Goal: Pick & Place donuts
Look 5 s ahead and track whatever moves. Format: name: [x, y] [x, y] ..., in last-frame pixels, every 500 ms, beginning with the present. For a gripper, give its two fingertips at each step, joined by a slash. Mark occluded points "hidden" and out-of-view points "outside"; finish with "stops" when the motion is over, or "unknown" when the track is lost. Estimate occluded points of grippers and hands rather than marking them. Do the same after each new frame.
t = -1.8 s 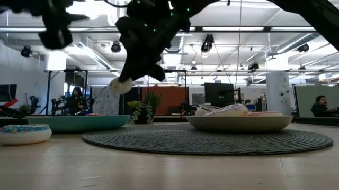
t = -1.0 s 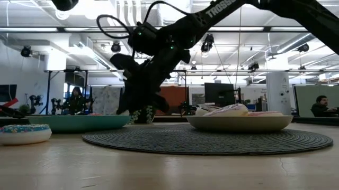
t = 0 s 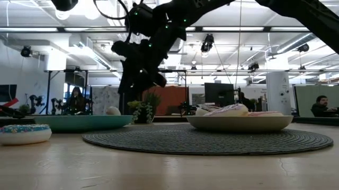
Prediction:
cream iced donut: [113, 113] [112, 114] [111, 114] [111, 114] [114, 114] [120, 113] [122, 114] stops
robot's left gripper: outside [81, 27]/[82, 19] [84, 85]/[86, 81] [97, 105]/[97, 105] [109, 108]/[109, 108] [129, 103]/[129, 103] [124, 95]/[124, 95] [124, 106]/[124, 106] [131, 104]/[131, 104] [120, 111]/[120, 111] [114, 112]/[114, 112]
robot's right gripper: [121, 94]/[128, 97] [126, 93]/[134, 96] [148, 70]/[153, 72] [171, 67]/[176, 68] stops

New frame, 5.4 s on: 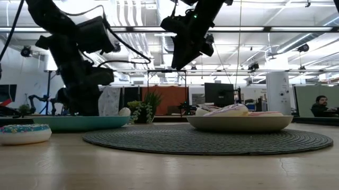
cream iced donut: [123, 114] [119, 114] [114, 114] [111, 115] [112, 115] [114, 115] [119, 115] [124, 115] stops
teal plate: [79, 123] [78, 123] [77, 122] [77, 122] [77, 122] [79, 122] [83, 122] [86, 123] stops
robot's left gripper: [97, 124]/[97, 124] [105, 112]/[105, 112] [98, 119]/[98, 119] [101, 113]/[101, 113] [105, 121]/[105, 121] [108, 120]/[108, 120] [114, 110]/[114, 110] [77, 94]/[77, 94] [57, 111]/[57, 111] [59, 114]/[59, 114] [62, 112]/[62, 112]
robot's right gripper: [174, 68]/[177, 69] [176, 70]/[180, 71] [176, 70]/[180, 71] [173, 69]/[177, 70] [173, 68]/[176, 69] [172, 68]/[176, 69] [164, 70]/[168, 73] [136, 93]/[139, 95] [129, 104]/[131, 105] [126, 108]/[128, 109] [124, 107]/[126, 108]

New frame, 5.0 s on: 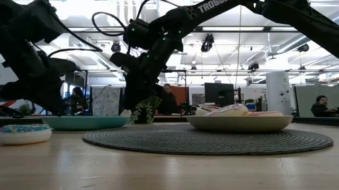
cream iced donut: [124, 115] [120, 115] [115, 114] [110, 114] [109, 114] [109, 114] [109, 114] [110, 115] [111, 116] [93, 104] [90, 116]
teal plate: [86, 123] [82, 123] [78, 123] [74, 123] [74, 123] [74, 123] [74, 123] [74, 123] [77, 122] stops
robot's left gripper: [62, 112]/[62, 112] [62, 111]/[62, 111] [58, 115]/[58, 115] [58, 121]/[58, 121] [59, 121]/[59, 121] [64, 116]/[64, 116] [71, 108]/[71, 108] [73, 104]/[73, 104] [73, 104]/[73, 104] [75, 93]/[75, 93] [74, 76]/[74, 76]
robot's right gripper: [124, 107]/[126, 108] [127, 105]/[129, 106] [123, 110]/[125, 111] [110, 104]/[112, 106] [101, 85]/[102, 87] [106, 96]/[103, 94] [105, 107]/[103, 104] [105, 113]/[103, 111] [109, 115]/[108, 114] [93, 98]/[93, 97] [87, 108]/[87, 107]

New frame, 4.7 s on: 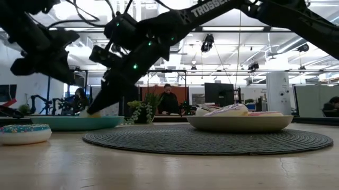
blue sprinkled donut: [24, 135] [24, 135] [24, 135] [24, 135] [24, 135] [24, 135] [24, 134] [22, 132] [45, 115] [83, 97] [89, 109]
robot's left gripper: [73, 83]/[73, 83] [74, 76]/[74, 76] [68, 80]/[68, 80] [57, 71]/[57, 71] [34, 70]/[31, 62] [27, 95]/[22, 86] [25, 111]/[24, 106] [26, 137]/[26, 133] [53, 120]/[53, 120] [85, 87]/[85, 87] [93, 108]/[93, 108]
robot's right gripper: [90, 109]/[90, 108] [87, 110]/[88, 108] [97, 105]/[99, 104] [92, 85]/[94, 88] [135, 75]/[138, 77] [189, 54]/[188, 59] [212, 65]/[209, 68] [214, 72]/[211, 74] [211, 68]/[209, 71] [204, 61]/[203, 64] [202, 61]/[202, 64]

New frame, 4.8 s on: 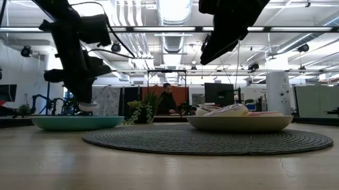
blue sprinkled donut: [88, 106] [90, 113] hidden hidden hidden hidden hidden hidden hidden hidden hidden
robot's left gripper: [87, 103]/[87, 103] [90, 113]/[90, 113] [87, 109]/[91, 109] [105, 67]/[109, 63] [112, 32]/[113, 25] [115, 19]/[113, 10] [91, 28]/[88, 21] [82, 30]/[78, 23] [84, 48]/[81, 41] [84, 48]/[81, 42] [84, 51]/[81, 46]
robot's right gripper: [203, 61]/[202, 64] [202, 62]/[202, 64] [203, 62]/[202, 65] [221, 60]/[221, 64] [248, 27]/[248, 33] [261, 15]/[258, 24] [256, 36]/[255, 43] [255, 43]/[255, 49] [256, 49]/[256, 55] [256, 44]/[255, 48] [255, 42]/[254, 45]

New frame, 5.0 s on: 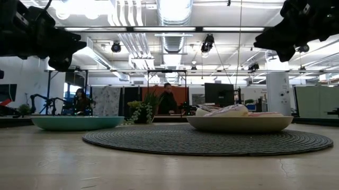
robot's right gripper: [255, 42]/[254, 45] [254, 42]/[253, 46] [255, 39]/[254, 43] [272, 18]/[268, 21] [286, 22]/[279, 26] [279, 39]/[274, 42] stops

